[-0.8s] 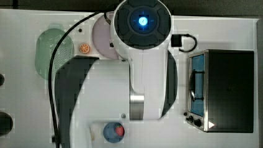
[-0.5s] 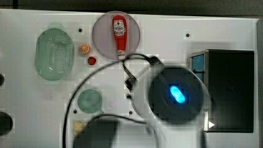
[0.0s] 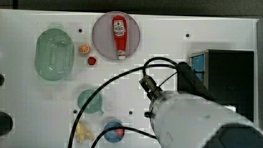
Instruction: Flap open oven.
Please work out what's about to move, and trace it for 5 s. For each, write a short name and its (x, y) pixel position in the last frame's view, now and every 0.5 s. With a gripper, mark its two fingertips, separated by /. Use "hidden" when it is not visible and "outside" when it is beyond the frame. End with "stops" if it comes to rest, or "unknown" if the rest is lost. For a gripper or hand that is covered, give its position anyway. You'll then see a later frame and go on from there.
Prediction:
blue oven door with black handle: (197, 85) (197, 85) (197, 85) (197, 85) (197, 85) (197, 85) (197, 85) (196, 85) (191, 85) (182, 84) (176, 84)
gripper: (167, 112)/(149, 87) (155, 103)/(148, 95) (166, 105)/(158, 99) (195, 102)/(187, 100) (217, 96)/(209, 94) (209, 92)/(202, 91) (205, 92)/(198, 91) (203, 90)/(196, 90) (190, 88)/(183, 89) (174, 86)/(168, 86) (161, 87)/(157, 88)

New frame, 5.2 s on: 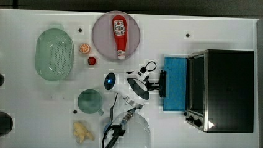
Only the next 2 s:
gripper: (160, 88)/(155, 88) (154, 79)/(149, 79) (144, 64)/(138, 60) (150, 74)/(144, 67) (159, 80)/(152, 72)

